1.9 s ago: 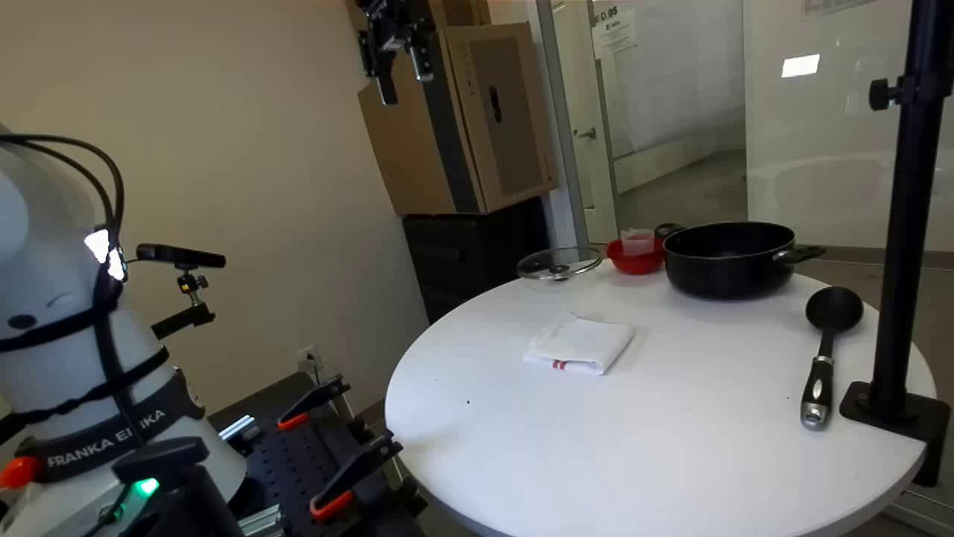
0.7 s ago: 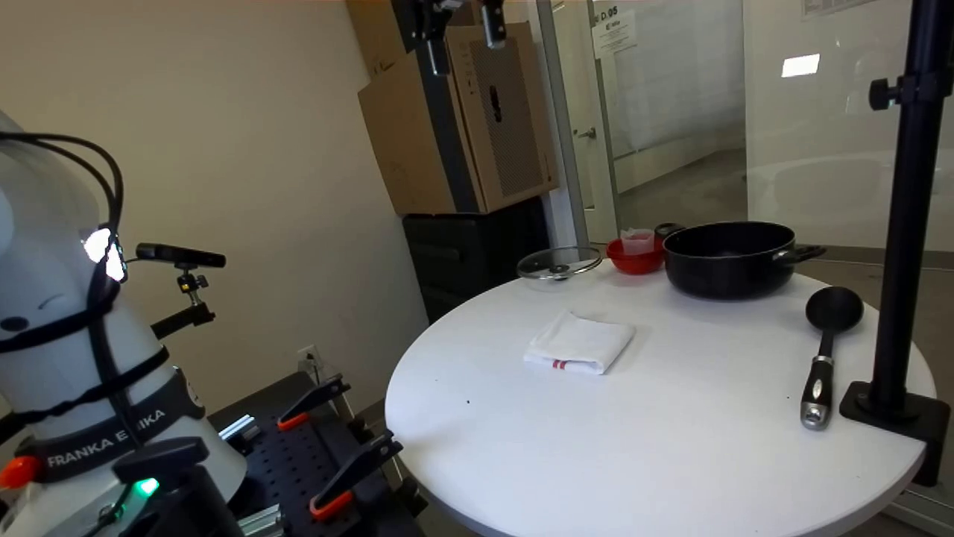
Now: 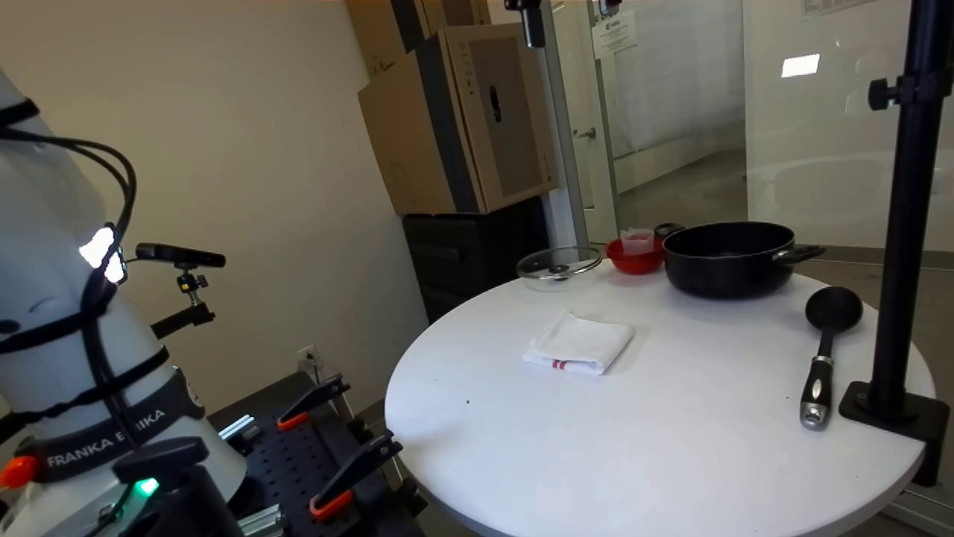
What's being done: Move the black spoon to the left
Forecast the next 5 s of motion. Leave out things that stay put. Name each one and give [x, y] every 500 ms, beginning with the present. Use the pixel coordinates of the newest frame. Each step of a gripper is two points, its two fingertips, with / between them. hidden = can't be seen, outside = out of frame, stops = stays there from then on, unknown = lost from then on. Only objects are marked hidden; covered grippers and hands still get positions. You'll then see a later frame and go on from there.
gripper: [614, 14]/[545, 48] [712, 37]/[627, 76] [847, 91]/[736, 126] [848, 110]/[739, 141] [821, 198]/[726, 213] [837, 230]/[741, 247] [831, 269]/[738, 280] [831, 307]/[737, 311] [838, 329]/[745, 331] [847, 348]/[754, 347] [834, 383]/[744, 379]

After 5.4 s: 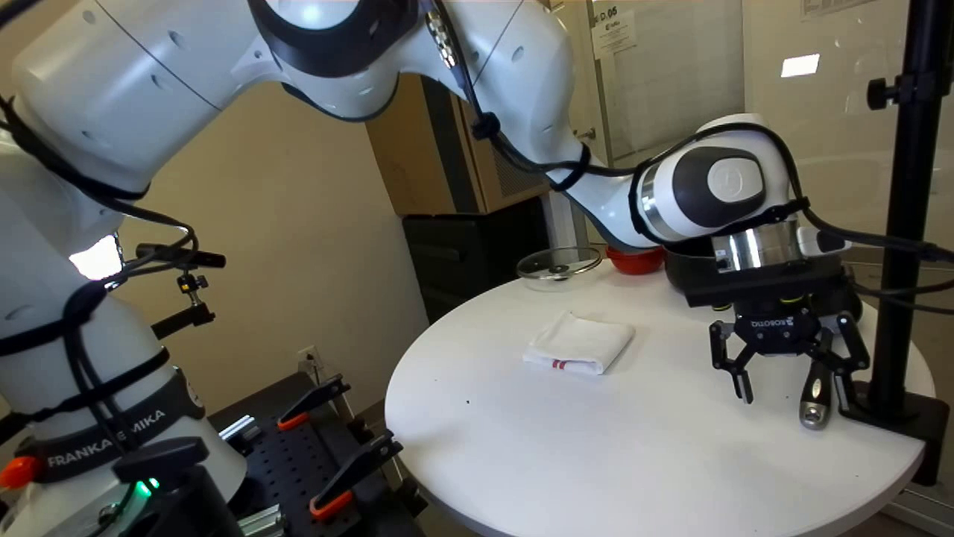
black serving spoon: [826, 349] [826, 349] [826, 349] [826, 349] [826, 349] [827, 350] [830, 345] [830, 330] [818, 307] [818, 287] [830, 260]
gripper: [842, 406]/[753, 403] [860, 385]/[773, 386] [866, 375]/[779, 378] [863, 387]/[777, 389] [868, 401]/[784, 402] [846, 411]/[808, 411] [842, 408]/[813, 409] [834, 379]/[806, 381] [815, 349]/[789, 353] [798, 334]/[775, 338] [804, 312]/[783, 316]

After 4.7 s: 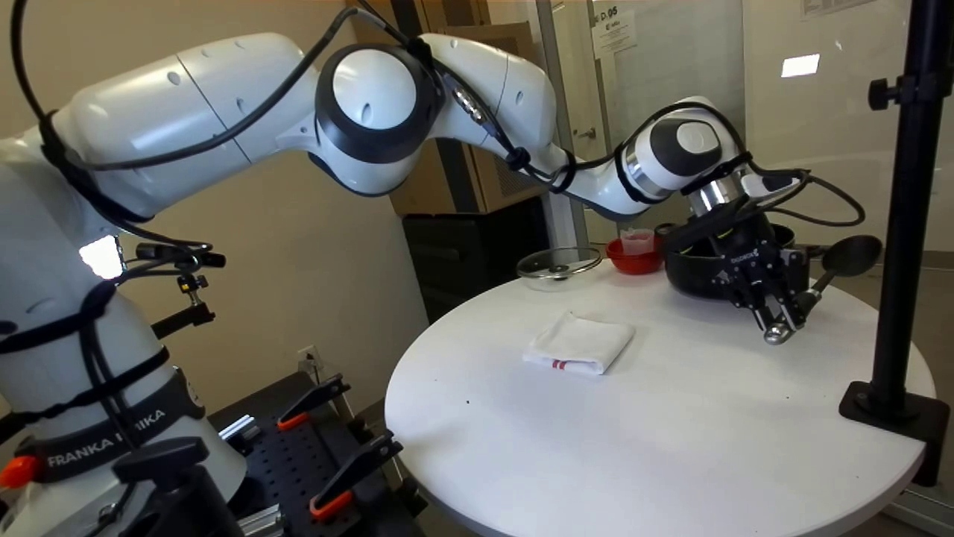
black serving spoon: [821, 282] [834, 250] [802, 218] [749, 219] [721, 231] [716, 237] [721, 236] [721, 245] [715, 232] [708, 216] [686, 233]
gripper: [798, 328]/[776, 332] [806, 300]/[785, 305] [783, 258]/[764, 265] [743, 243]/[724, 251] [720, 235]/[699, 243] [710, 230]/[688, 239] [712, 232]/[691, 241] [710, 242]/[688, 251] [713, 244]/[692, 253] [707, 214]/[688, 224] [668, 213]/[648, 223]

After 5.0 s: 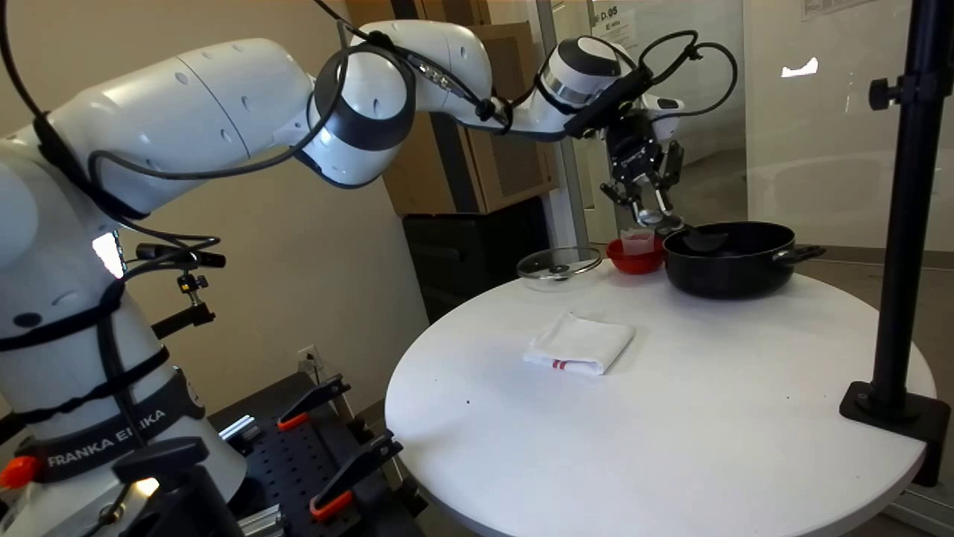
black serving spoon: [686, 233] [688, 236] [674, 234] [636, 239] [612, 264] [610, 287] [623, 302] [638, 314] stops
gripper: [668, 213]/[648, 223] [665, 211]/[646, 222] [655, 214]/[639, 226] [620, 224]/[606, 234] [597, 254]/[584, 262] [593, 284]/[580, 291] [614, 314]/[599, 321] [636, 337]/[612, 345] [650, 323]/[607, 339] [670, 259]/[626, 282] [642, 239]/[599, 253]

